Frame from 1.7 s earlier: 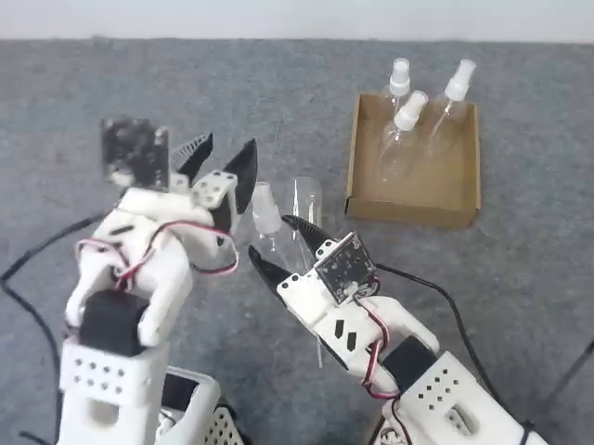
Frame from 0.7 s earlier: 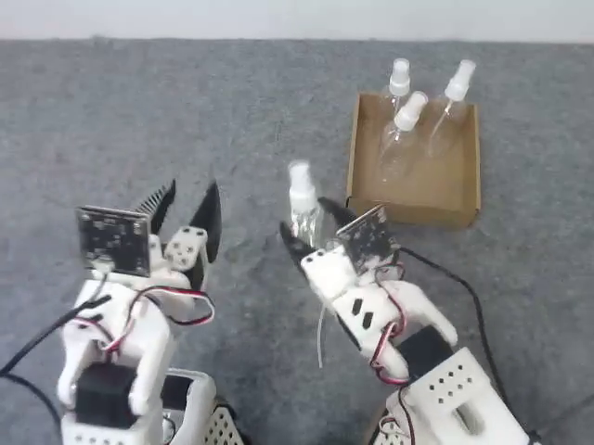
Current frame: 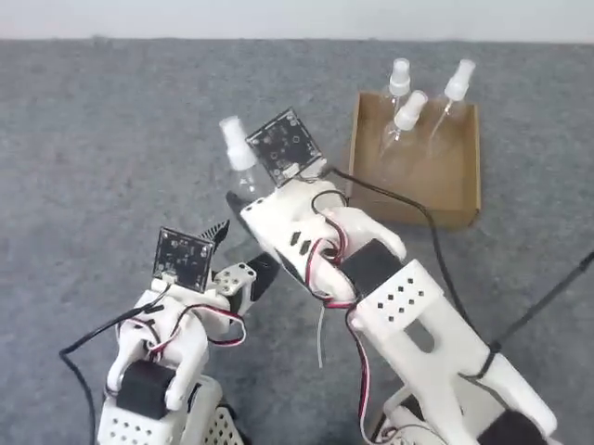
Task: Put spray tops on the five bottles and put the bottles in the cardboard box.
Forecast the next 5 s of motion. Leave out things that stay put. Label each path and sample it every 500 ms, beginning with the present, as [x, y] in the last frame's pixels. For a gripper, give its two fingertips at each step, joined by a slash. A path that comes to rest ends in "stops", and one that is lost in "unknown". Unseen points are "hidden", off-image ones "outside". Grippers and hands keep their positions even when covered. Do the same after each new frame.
clear spray bottle with white top: [253, 179] [267, 194] [388, 145] [439, 132] [460, 136] [460, 148] [460, 150] [460, 151] [460, 151] [460, 151] hidden
left gripper: [229, 220]/[287, 245] [232, 220]/[289, 245] [233, 222]/[290, 243] [233, 222]/[291, 242] [233, 223]/[291, 243] [233, 223]/[291, 244] [233, 223]/[291, 244] [233, 223]/[291, 244] [233, 223]/[291, 244] [233, 223]/[291, 244] [225, 220]/[274, 235]
right gripper: [227, 193]/[265, 170] [238, 205]/[279, 182] [358, 149]/[404, 136] [413, 127]/[457, 122] [438, 121]/[479, 122] [438, 132]/[478, 133] [439, 135]/[489, 138] [443, 135]/[507, 144] [445, 135]/[513, 146] [440, 127]/[516, 135] [383, 158]/[451, 152]

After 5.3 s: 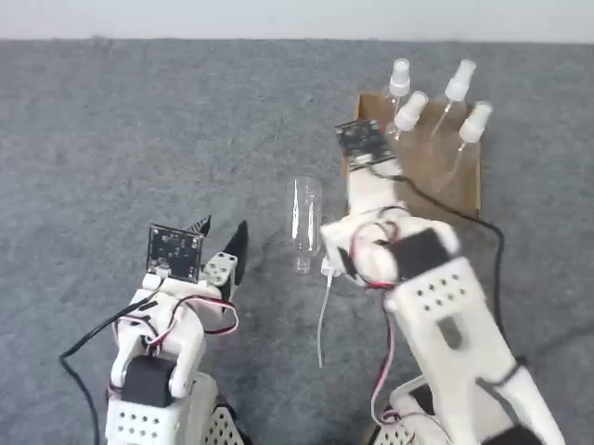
clear plastic bottle: [305, 223] hidden hidden hidden hidden [379, 321] [436, 327] [479, 332] hidden hidden hidden
white spray top with tube: [328, 283] [328, 283] hidden hidden [359, 283] stops
left gripper: [211, 215]/[245, 220] [201, 214]/[236, 218] [201, 214]/[236, 218] [201, 214]/[236, 218] [190, 213]/[223, 215] stops
right gripper: [331, 212]/[387, 193] [282, 230]/[331, 204] [288, 239]/[330, 212] [295, 248]/[328, 219] [313, 259]/[320, 228] [357, 320]/[352, 289] [423, 342]/[419, 311] [471, 341]/[474, 310] [485, 324]/[499, 300] [498, 305]/[518, 310] [503, 295]/[526, 317]

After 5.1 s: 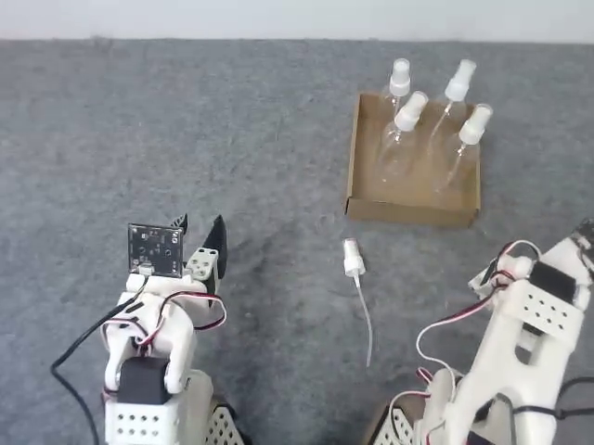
clear plastic bottle: hidden hidden hidden hidden [561, 338] [561, 338] [558, 336] [545, 324] [543, 324] stops
white spray top with tube: [359, 283] [359, 283] [359, 283] [359, 283] [359, 283] [346, 282] [285, 275] [227, 283] [223, 282] [218, 281] [213, 280]
left gripper: [187, 213]/[220, 214] [187, 213]/[220, 214] [202, 215]/[237, 219] [255, 219]/[288, 225] [311, 238]/[343, 245] [336, 250]/[353, 253] [296, 244]/[312, 248] [236, 251]/[252, 256] [232, 251]/[247, 256] [228, 250]/[243, 256] [226, 248]/[240, 253]
right gripper: [501, 296]/[524, 317] [495, 299]/[516, 322] [506, 312]/[536, 316] [540, 316]/[572, 315] [547, 316]/[579, 314] [542, 315]/[575, 313] [538, 313]/[570, 310] [521, 306]/[554, 299] [519, 306]/[551, 299] stops

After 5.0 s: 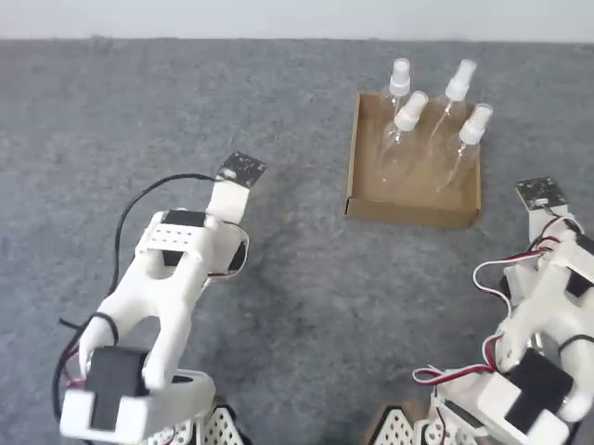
clear plastic bottle: [540, 324] [529, 313] [530, 314] [532, 315] [533, 315] hidden [453, 311] hidden hidden [343, 262] [280, 257]
white spray top with tube: [213, 280] [221, 278] [220, 279] [219, 279] [218, 280] [214, 280] [214, 280] [214, 280] [191, 231] [177, 185] [176, 142]
left gripper: [226, 248]/[240, 253] [232, 240]/[248, 246] [230, 242]/[246, 247] [228, 243]/[244, 248] [226, 245]/[242, 249] [222, 245]/[238, 249] [222, 245]/[238, 249] [222, 245]/[238, 249] [186, 193]/[207, 194] [158, 143]/[184, 141] [140, 98]/[172, 91]
right gripper: [515, 307]/[548, 299] [503, 298]/[536, 288] [505, 297]/[538, 290] [507, 297]/[540, 291] [510, 297]/[542, 292] [483, 294]/[516, 278] [431, 308]/[460, 285] [403, 299]/[433, 273] [360, 274]/[393, 248] [312, 261]/[345, 232] [255, 266]/[284, 230]

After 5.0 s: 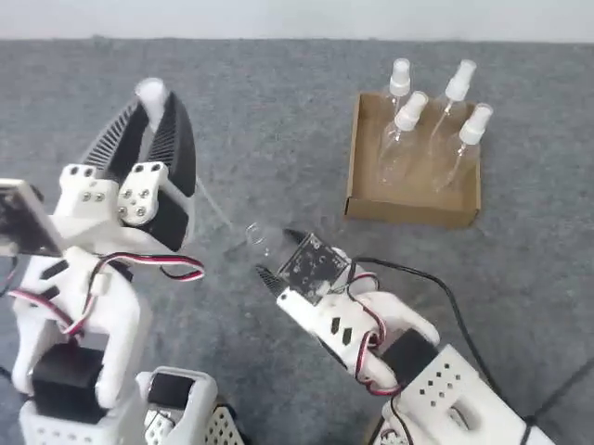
clear plastic bottle: [280, 257] [278, 260] [279, 257] [281, 253] [281, 252] [286, 251] [300, 239] [319, 211] [291, 165] [272, 184] [286, 197]
white spray top with tube: [176, 142] [207, 156] [236, 190] [252, 208] [260, 218] [266, 223] [281, 210] [301, 177] [278, 129] [259, 151] [278, 165]
left gripper: [140, 98]/[172, 91] [181, 113]/[208, 105] [216, 151]/[242, 146] [235, 175]/[262, 173] [228, 168]/[264, 170] [203, 153]/[244, 157] [212, 169]/[249, 174] [216, 194]/[251, 199] [238, 210]/[299, 230] [241, 208]/[297, 233] [242, 208]/[296, 234]
right gripper: [255, 266]/[284, 230] [252, 268]/[279, 232] [252, 264]/[281, 229] [253, 255]/[285, 222] [255, 251]/[286, 218] [259, 249]/[291, 217] [273, 236]/[308, 207] [288, 211]/[329, 184] [268, 164]/[311, 142] [252, 189]/[292, 165] [261, 199]/[305, 176]

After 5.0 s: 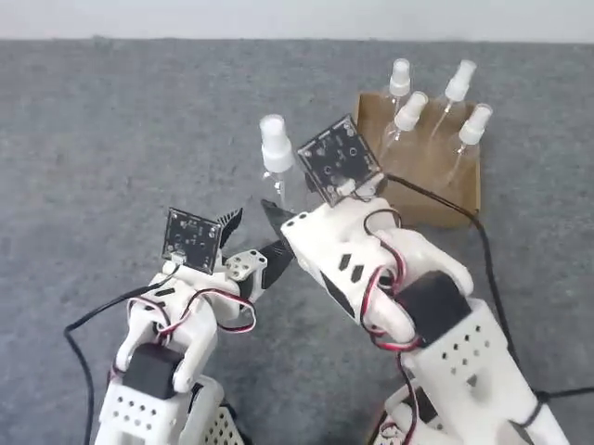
clear plastic bottle: [286, 197] [306, 204] [344, 204] [373, 208] [385, 212] [386, 216] [386, 218] [391, 199] [431, 167] [431, 168] [419, 178]
white spray top with tube: [278, 165] [308, 181] [346, 180] [376, 186] [388, 191] [389, 195] [389, 197] [396, 178] [440, 146] [440, 146] [427, 154]
left gripper: [242, 208]/[296, 234] [242, 208]/[295, 233] [242, 210]/[282, 222] [242, 212]/[258, 217] [243, 214]/[250, 216] [244, 215]/[251, 216] [232, 212]/[240, 214] [221, 210]/[230, 212] stops
right gripper: [261, 199]/[305, 176] [278, 204]/[325, 179] [319, 201]/[366, 185] [348, 207]/[395, 195] [361, 212]/[407, 202] [361, 216]/[408, 205] [362, 219]/[408, 208] [367, 198]/[414, 190] [413, 156]/[456, 155] [416, 157]/[457, 156] [405, 168]/[445, 166]

